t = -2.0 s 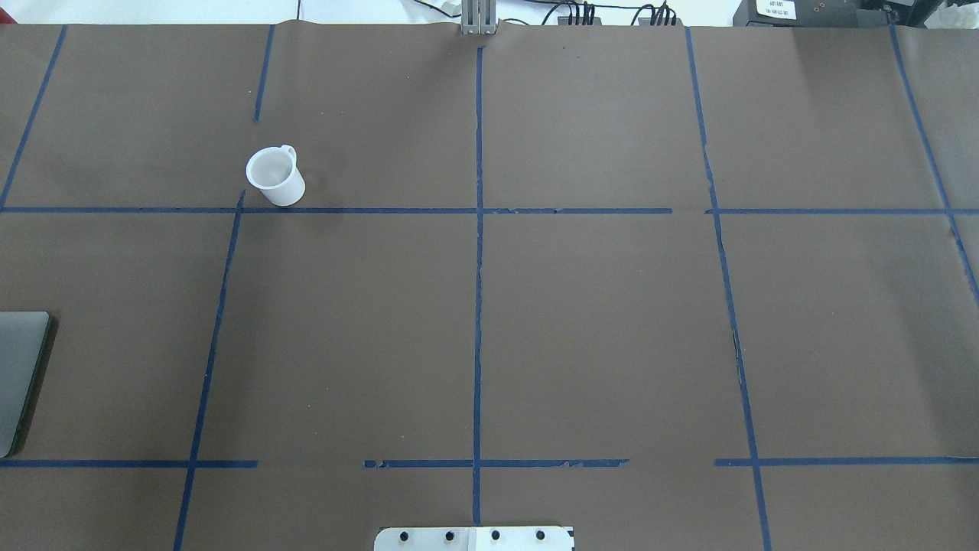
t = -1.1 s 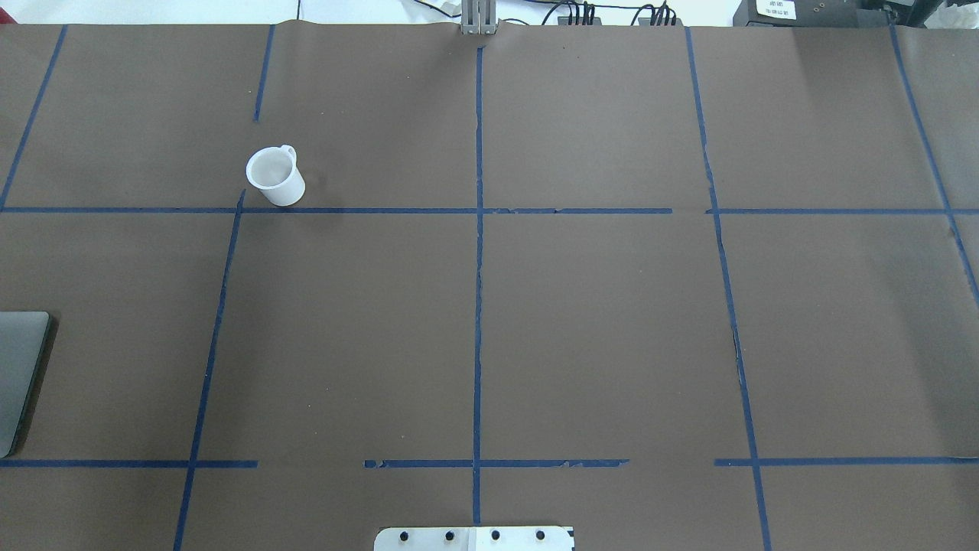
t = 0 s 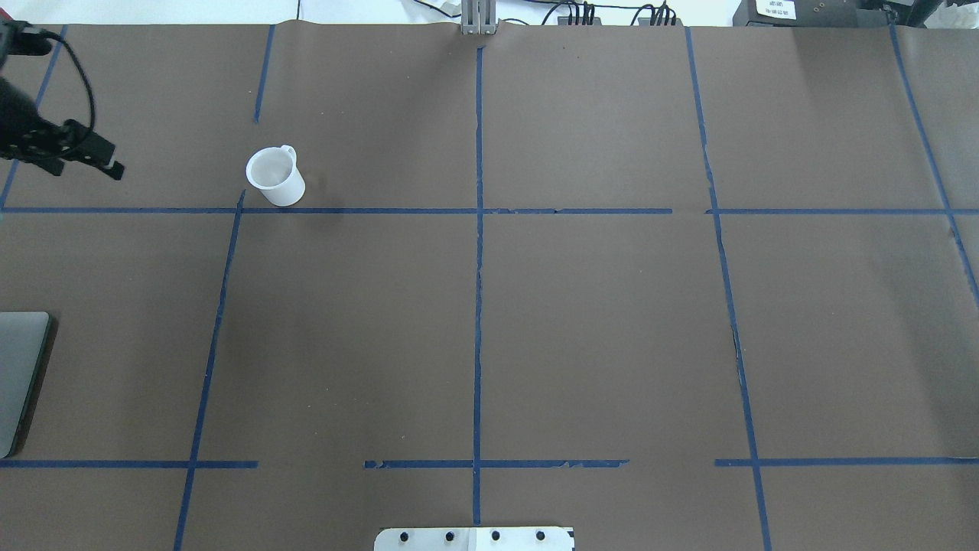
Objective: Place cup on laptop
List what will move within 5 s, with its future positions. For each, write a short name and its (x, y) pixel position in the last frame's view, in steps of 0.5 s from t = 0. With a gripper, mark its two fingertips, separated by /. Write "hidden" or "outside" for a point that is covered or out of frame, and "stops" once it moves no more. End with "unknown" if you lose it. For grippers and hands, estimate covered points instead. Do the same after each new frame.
white cup: (275, 176) (275, 176) (275, 176) (276, 178) (278, 180) (199, 190) (54, 263) hidden hidden hidden hidden
robot gripper: (119, 175)/(58, 170) (267, 142)/(208, 136) (320, 143)/(268, 136) (314, 159)/(271, 150) (302, 162)/(283, 157) (227, 169)/(216, 166) (80, 239)/(68, 238) outside outside outside outside

